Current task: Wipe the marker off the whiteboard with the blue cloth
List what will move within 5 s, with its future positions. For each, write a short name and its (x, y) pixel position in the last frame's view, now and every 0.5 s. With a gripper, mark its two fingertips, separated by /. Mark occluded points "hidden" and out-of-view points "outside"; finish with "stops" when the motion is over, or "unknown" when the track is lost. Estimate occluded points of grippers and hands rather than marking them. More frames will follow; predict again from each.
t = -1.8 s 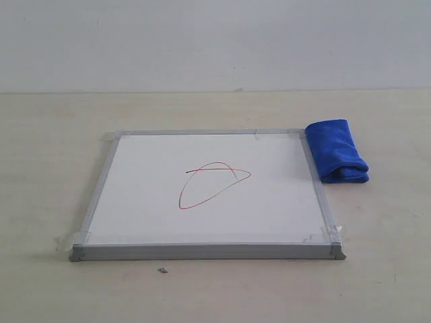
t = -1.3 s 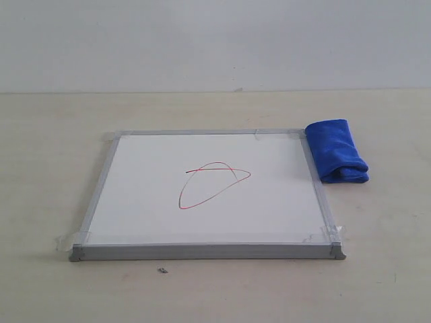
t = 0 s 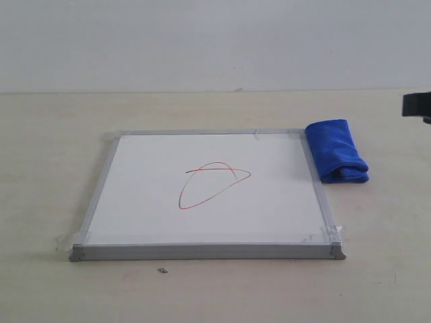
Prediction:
blue cloth: (337, 151) (337, 152) (337, 152) (335, 150) (326, 137) (317, 125) (307, 120) (292, 145) (276, 166) (258, 167) (240, 168)
robot's right gripper: outside (353, 73)/(364, 73) (318, 128)/(353, 128) (316, 149)/(349, 148) (324, 154)/(349, 153) (336, 153)/(342, 153) (271, 114)/(276, 111) (229, 164)/(233, 161) (276, 165)/(282, 162) (190, 186)/(195, 183) (239, 171)/(244, 169)

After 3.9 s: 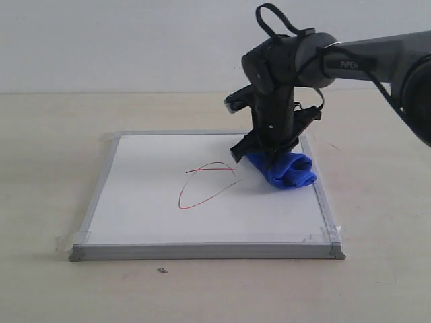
blue cloth: (279, 166) (262, 167) (244, 168) (226, 169) (186, 170) (219, 157) (190, 170) (223, 153) (167, 173) (197, 164) (203, 202)
robot's right gripper: (273, 164)/(278, 161) (195, 182)/(200, 180) (245, 168)/(251, 167) (222, 168)/(227, 166) (181, 171)/(185, 169) (224, 153)/(229, 153) (166, 183)/(171, 180) (219, 156)/(225, 155) (165, 176)/(170, 173) (193, 170)/(197, 168) (206, 207)/(210, 203)

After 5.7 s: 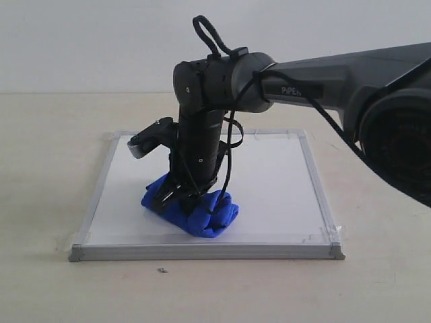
blue cloth: (190, 206) (256, 172) (364, 118) (364, 187) (346, 196) (351, 196) (354, 196) (351, 195) stops
robot's right gripper: (181, 218)/(185, 214) (243, 172)/(247, 170) (354, 117)/(360, 116) (355, 194)/(361, 195) (336, 191)/(341, 192) (348, 190)/(354, 190) (346, 191)/(352, 191) (344, 191)/(350, 192) (328, 188)/(366, 192) (350, 137)/(375, 137) (409, 98)/(409, 98)

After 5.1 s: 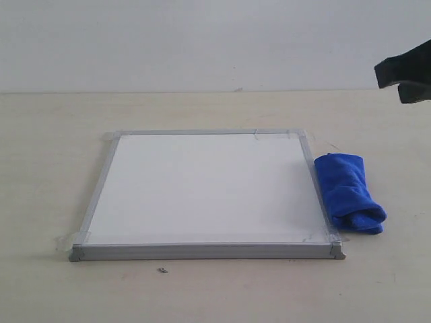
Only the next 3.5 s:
robot's right gripper: (407, 92)/(407, 92) outside outside outside outside outside stops

